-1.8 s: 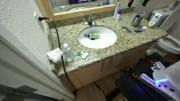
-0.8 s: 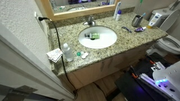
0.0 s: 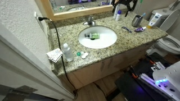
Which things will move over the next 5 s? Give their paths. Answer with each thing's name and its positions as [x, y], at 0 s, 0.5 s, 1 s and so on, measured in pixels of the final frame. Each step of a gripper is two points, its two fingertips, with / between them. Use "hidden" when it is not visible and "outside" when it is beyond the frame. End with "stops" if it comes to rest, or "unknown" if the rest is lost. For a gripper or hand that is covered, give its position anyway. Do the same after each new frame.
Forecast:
gripper: [125, 16]/[114, 13] [117, 29]/[110, 25] [113, 30]/[107, 26] [106, 33]/[103, 30] [104, 34]/[101, 30] [100, 36]/[98, 32] [97, 37]/[95, 33] [96, 38]/[95, 33] [97, 38]/[96, 34] [98, 39]/[97, 35] [99, 39]/[97, 35]

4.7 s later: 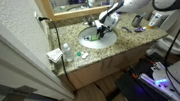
green soap pump bottle: [93, 38] [92, 38] [92, 38] [93, 39] [94, 39] [94, 38] [96, 34] [102, 26] [113, 21] [134, 17] [153, 20]
gripper: [99, 39]/[97, 35] [98, 39]/[96, 35] [96, 39]/[94, 35] [97, 39]/[95, 36] [98, 40]/[96, 38] [99, 39]/[96, 36] [101, 35]/[98, 32] [106, 28]/[104, 24] [119, 23]/[116, 19] [139, 19]/[136, 16] [160, 24]/[155, 20]

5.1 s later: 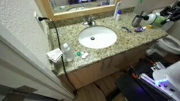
green soap pump bottle: [156, 20] [142, 22] [128, 23] [128, 26] [130, 30] [132, 33] stops
gripper: [161, 24]/[156, 20] [147, 23]/[143, 20] [132, 25]/[130, 23] [131, 27]/[129, 25] [134, 34]/[132, 31] [140, 35]/[137, 31] [150, 32]/[146, 27] [179, 29]/[169, 23] [179, 23]/[170, 16] [178, 9]/[167, 2] [171, 11]/[161, 4]

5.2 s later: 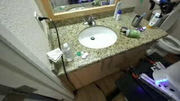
gripper: [160, 16]/[151, 9] [155, 18]/[147, 12] [145, 24]/[141, 17] [144, 25]/[140, 19] [134, 30]/[132, 24] [131, 30]/[130, 24] [131, 29]/[131, 24] [127, 32]/[127, 26] [127, 34]/[127, 28] [128, 35]/[127, 30] [128, 35]/[127, 31]

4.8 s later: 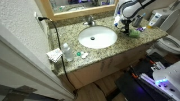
green soap pump bottle: [132, 33] [132, 33] [129, 29] [123, 26] [117, 22] [111, 18] [104, 17] [90, 13] [84, 11] [79, 8] [77, 10]
gripper: [128, 35]/[127, 31] [127, 35]/[127, 31] [124, 30]/[124, 26] [125, 24]/[123, 20] [125, 23]/[122, 18] [111, 19]/[106, 13] [105, 18]/[101, 12] [92, 11]/[88, 5] [85, 8]/[82, 4] [80, 4]/[78, 1] [77, 8]/[76, 5]

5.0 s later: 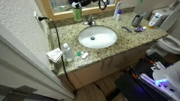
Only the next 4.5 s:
green soap pump bottle: [77, 10] [73, 9] [73, 17] [74, 19] [75, 21] stops
gripper: [77, 8]/[76, 5] [72, 6]/[72, 4] [72, 16]/[73, 13] [72, 16]/[73, 14] [74, 20]/[75, 17] [74, 21]/[76, 18] [74, 21]/[76, 18] [77, 20]/[80, 17] [84, 18]/[87, 15] [95, 12]/[96, 10]

